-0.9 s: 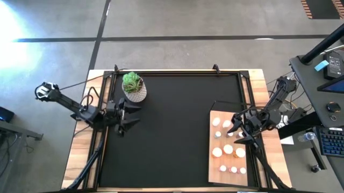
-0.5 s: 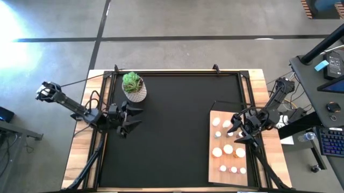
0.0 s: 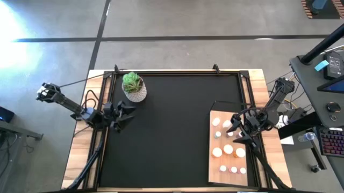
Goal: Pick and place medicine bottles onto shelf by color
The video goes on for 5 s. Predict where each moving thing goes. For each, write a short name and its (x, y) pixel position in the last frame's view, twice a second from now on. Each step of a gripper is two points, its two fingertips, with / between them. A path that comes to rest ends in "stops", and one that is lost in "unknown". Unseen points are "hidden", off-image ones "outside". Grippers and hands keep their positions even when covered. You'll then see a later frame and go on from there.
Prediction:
wooden shelf with medicine bottles: (230, 146) (230, 146) (230, 146) (230, 146) (230, 146) (231, 142) (231, 138) stops
left gripper: (137, 107)/(135, 117) (135, 107)/(135, 118) (136, 109)/(137, 122) (131, 105)/(132, 117) (125, 97)/(129, 108) (120, 89)/(124, 98) (114, 81)/(120, 89) (116, 82)/(122, 90) stops
right gripper: (226, 132)/(232, 142) (223, 128)/(228, 137) (223, 128)/(228, 137) (223, 128)/(228, 137) (223, 115)/(227, 124) (224, 105)/(226, 113) (225, 96)/(225, 103) stops

